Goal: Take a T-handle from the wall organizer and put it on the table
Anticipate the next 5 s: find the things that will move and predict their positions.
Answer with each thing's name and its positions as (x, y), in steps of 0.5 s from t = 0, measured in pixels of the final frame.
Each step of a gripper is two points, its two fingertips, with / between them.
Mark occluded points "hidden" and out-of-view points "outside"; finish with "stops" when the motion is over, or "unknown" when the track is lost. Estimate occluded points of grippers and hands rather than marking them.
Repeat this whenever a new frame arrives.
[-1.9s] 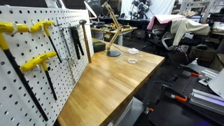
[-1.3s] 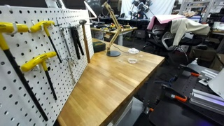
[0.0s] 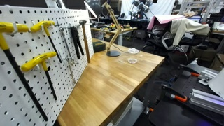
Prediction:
gripper: (154, 3)/outside outside outside outside (114, 1)/outside outside (112, 25)/(104, 28) (109, 28)/(101, 31) (109, 28)/(101, 31) (101, 26)/(92, 28) (86, 35)/(73, 36)

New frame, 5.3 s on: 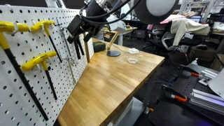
yellow T-handle hex key: (48, 35) (48, 35) (48, 35) (48, 35) (48, 35) (48, 35) (47, 34) (47, 34) (47, 31) (47, 25) (52, 18)
gripper: (84, 41)/(70, 41) (82, 41)/(68, 42) (75, 40)/(60, 43) (63, 40)/(47, 46) (62, 42)/(47, 49) (54, 46)/(46, 50) (53, 48)/(51, 48) (53, 48)/(51, 48) (51, 42)/(49, 42) (51, 40)/(49, 41) (53, 31)/(52, 32)

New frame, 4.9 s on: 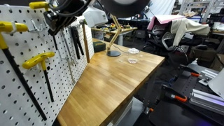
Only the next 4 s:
yellow T-handle hex key: (48, 18) (76, 20) (96, 25) (117, 50) (118, 57) (109, 60) (108, 67) (111, 79) (111, 86)
gripper: (52, 32)/(50, 33) (78, 34)/(77, 35) (98, 33)/(98, 33) (120, 58)/(119, 59) (121, 65)/(120, 66) (112, 67)/(111, 68) (113, 73)/(112, 74) (113, 80)/(112, 81) (115, 80)/(108, 82)

